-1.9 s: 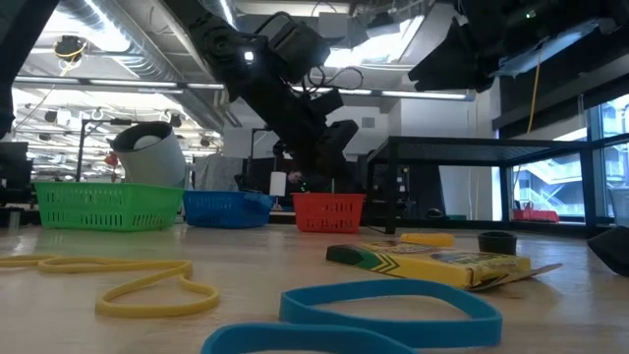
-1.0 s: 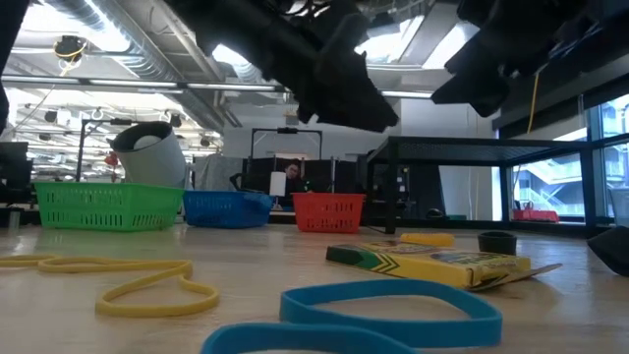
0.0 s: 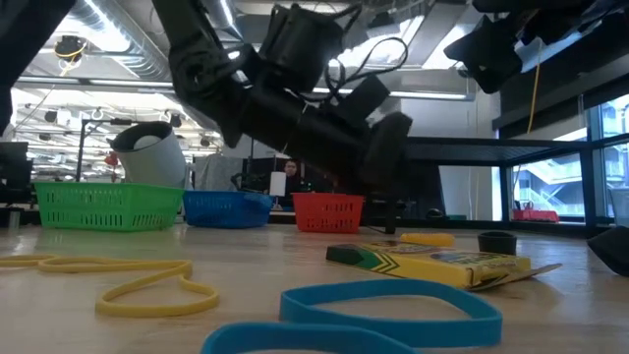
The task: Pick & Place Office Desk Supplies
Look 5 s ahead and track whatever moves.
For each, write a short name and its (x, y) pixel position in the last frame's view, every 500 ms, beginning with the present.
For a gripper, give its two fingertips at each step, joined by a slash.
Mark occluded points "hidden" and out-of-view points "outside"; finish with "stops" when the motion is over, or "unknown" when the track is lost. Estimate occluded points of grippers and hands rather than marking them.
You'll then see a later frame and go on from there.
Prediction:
small yellow band: (428, 239) (439, 240) (449, 242) (438, 213) (405, 126) (328, 95) (267, 121) hidden hidden (96, 218) (96, 218)
robot's left gripper: (416, 196)/(434, 196) (411, 231)/(428, 235) (419, 253)/(434, 259) (428, 248)/(430, 249) (378, 119)/(380, 119) (331, 39)/(332, 39) (194, 129)/(196, 130) (98, 168)/(99, 170) (107, 188)/(109, 192) (97, 171)/(103, 179) (170, 138)/(179, 133)
robot's right gripper: (476, 7)/(447, 53) (477, 8)/(446, 52) (471, 16)/(444, 57) (472, 17)/(444, 57) (473, 16)/(445, 58) (413, 36)/(412, 57) (390, 73)/(396, 81) (385, 74)/(392, 87) (393, 72)/(397, 94) (404, 56)/(406, 83) (454, 93)/(447, 126)

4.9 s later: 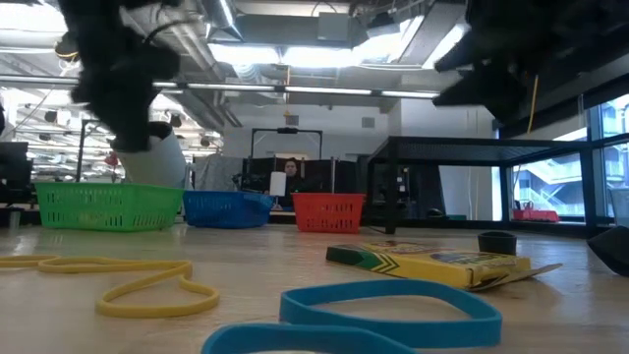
black band roll: (497, 243) (487, 242) (479, 242) (475, 242) (395, 61) (275, 16) (280, 13) (284, 11) (286, 13) (298, 24) (317, 74)
robot's left gripper: (137, 151)/(147, 151) (261, 36)/(263, 14) (286, 42)/(291, 25) (287, 45)/(291, 28) (288, 45)/(294, 30) outside outside outside outside outside (354, 105)/(354, 105)
robot's right gripper: (439, 72)/(436, 105) (535, 236)/(489, 228) (511, 274)/(477, 261) (471, 254)/(470, 254) (374, 47)/(374, 49) outside outside outside outside outside outside/(408, 24)

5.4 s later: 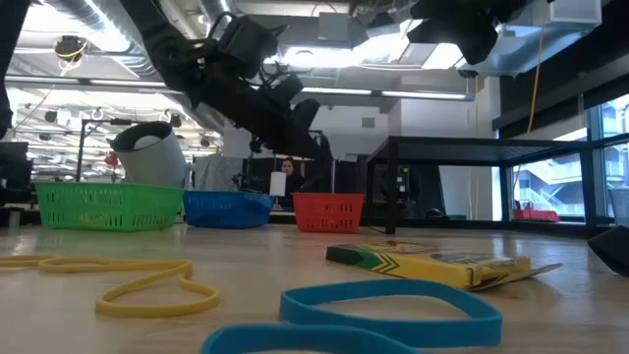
black band roll: (322, 152) (322, 182) (322, 186) hidden hidden hidden hidden hidden hidden hidden hidden
wide black band: (612, 250) (612, 250) (612, 250) (612, 250) (612, 250) (614, 250) (615, 250) (580, 215) (471, 130) (396, 87) (361, 72)
robot's left gripper: (323, 157)/(323, 157) (326, 192)/(327, 192) (324, 193)/(329, 193) (321, 176)/(331, 177) (337, 91)/(347, 84) (343, 55)/(351, 45) (343, 56)/(350, 47) (344, 55)/(351, 45) (352, 76)/(360, 65) (342, 99)/(350, 87) (349, 100)/(358, 81)
robot's right gripper: (413, 17)/(410, 38) (414, 21)/(411, 42) (418, 30)/(415, 49) (450, 67)/(443, 85) (552, 149)/(545, 167) (619, 263)/(613, 272) outside (605, 251)/(604, 251) (432, 98)/(431, 98) (389, 91)/(390, 91) (344, 64)/(345, 64)

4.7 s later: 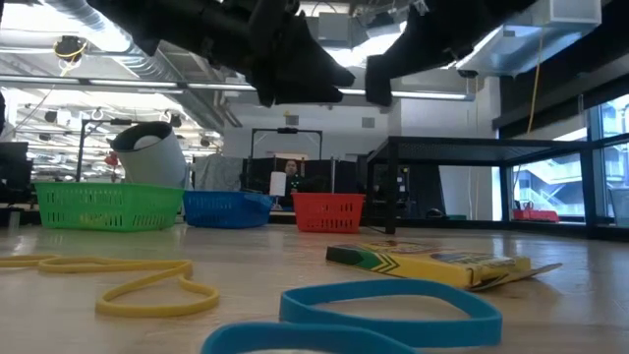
wide black band: (378, 81) (349, 67) (349, 69) (348, 72) (345, 78) (342, 87) (334, 112) (327, 143) hidden hidden hidden
robot's left gripper: (342, 98)/(352, 84) (360, 83)/(369, 61) (358, 90)/(367, 68) (357, 92)/(360, 87) (356, 94)/(356, 94) (355, 97)/(355, 96) (341, 118)/(342, 117) (345, 181)/(346, 181) (345, 200)/(346, 200) (335, 176)/(346, 177) (331, 136)/(337, 130)
robot's right gripper: (368, 80)/(369, 80) (339, 62)/(339, 63) (342, 64)/(342, 64) (342, 63)/(342, 63) (339, 65)/(342, 67) (400, 41)/(406, 47) outside/(432, 9) (420, 22)/(420, 32) (420, 25)/(420, 36) (420, 26)/(421, 37) (454, 39)/(437, 58)

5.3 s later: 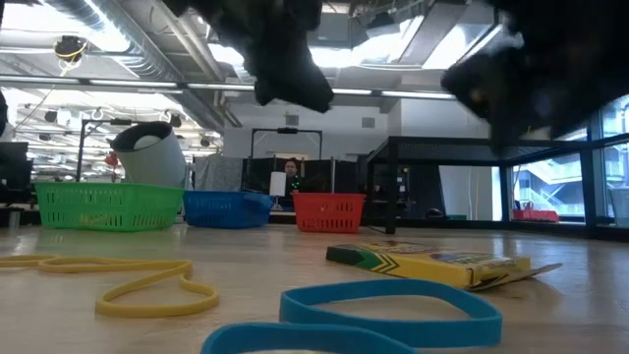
yellow crayon box: (435, 265) (435, 266) (426, 265) (376, 258) (327, 251) (317, 249) (314, 246) (324, 212) (325, 177) (320, 169) (319, 169)
robot's left gripper: (326, 110)/(330, 101) (317, 92)/(318, 84) (314, 95)/(316, 88) (315, 95)/(316, 89) (311, 99)/(312, 94) (310, 101)/(312, 95) (310, 101)/(312, 96) (311, 98)/(312, 93) (318, 37)/(307, 19) (327, 103)/(328, 97) (318, 107)/(322, 93)
robot's right gripper: (557, 144)/(501, 156) (564, 248)/(495, 235) (564, 270)/(493, 251) (438, 245)/(408, 226) (447, 247)/(414, 224) (414, 268)/(390, 241) (398, 268)/(392, 260) (398, 225)/(398, 225) (385, 130)/(385, 130) (375, 129)/(375, 129) (375, 128)/(374, 128)

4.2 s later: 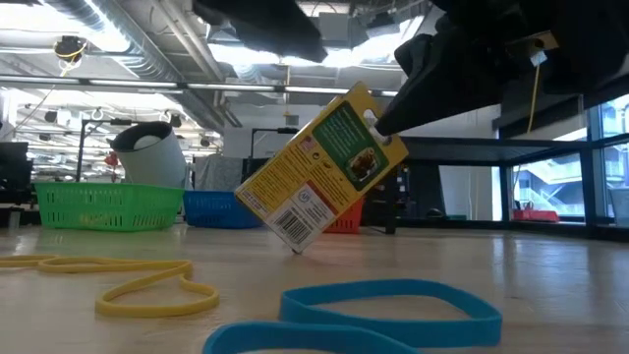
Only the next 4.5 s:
yellow crayon box: (321, 169) (320, 169) (318, 169) (319, 170) (319, 171) (307, 143) (275, 132) (259, 144) (248, 160) (239, 173)
robot's left gripper: (324, 61)/(316, 46) (323, 110)/(328, 99) (315, 136)/(320, 130) (318, 176)/(322, 176) (320, 179)/(321, 179) (313, 152)/(314, 152) (275, 124)/(277, 125) (251, 158)/(253, 159) (242, 171)/(244, 173) (238, 175)/(241, 176)
robot's right gripper: (381, 129)/(381, 129) (375, 129)/(375, 129) (375, 128)/(374, 128) (376, 128)/(376, 128) (387, 124)/(379, 126) (420, 49)/(417, 64) (414, 55)/(416, 63) (416, 60)/(418, 66) stops

